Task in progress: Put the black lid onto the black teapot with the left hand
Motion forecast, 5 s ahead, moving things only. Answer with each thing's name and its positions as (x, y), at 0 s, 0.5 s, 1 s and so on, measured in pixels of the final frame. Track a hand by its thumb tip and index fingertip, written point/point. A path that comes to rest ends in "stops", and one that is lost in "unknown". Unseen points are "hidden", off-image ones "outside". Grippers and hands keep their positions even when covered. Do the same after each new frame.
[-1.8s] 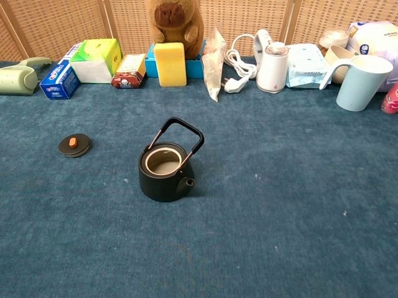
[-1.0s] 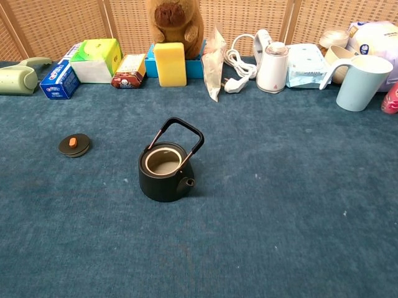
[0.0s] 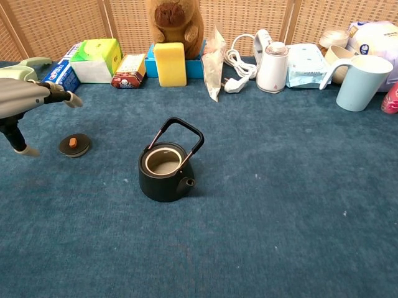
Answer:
black lid with orange knob: (74, 145) (74, 145) (74, 145) (74, 145) (74, 145) (73, 147) (73, 147) (73, 144) (84, 130) (104, 124) (132, 139)
left robot hand: (38, 153)/(81, 105) (47, 157)/(86, 116) (54, 161)/(91, 125) (55, 160)/(91, 129) (56, 159)/(89, 132) (58, 156)/(87, 136) (59, 156)/(87, 137) (60, 153)/(87, 134) (70, 139)/(101, 118) (88, 135)/(122, 112) (114, 150)/(152, 128)

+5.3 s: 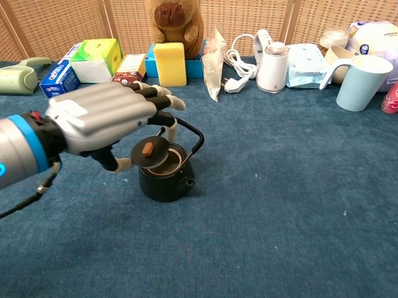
black lid with orange knob: (150, 152) (156, 151) (163, 156) stops
left robot hand: (132, 163)/(171, 141) (139, 160)/(175, 140) (146, 165)/(183, 142) (146, 166)/(189, 132) (148, 161)/(197, 117) (160, 155)/(209, 107) (166, 157)/(214, 112) (170, 156)/(219, 114) (174, 148)/(221, 101) (180, 155)/(226, 108) (175, 146)/(221, 99)

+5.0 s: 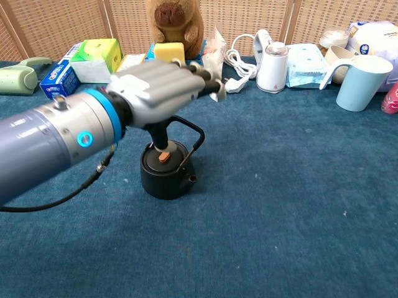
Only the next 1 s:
left robot hand: (175, 146)/(221, 99) (111, 96)/(168, 21) outside

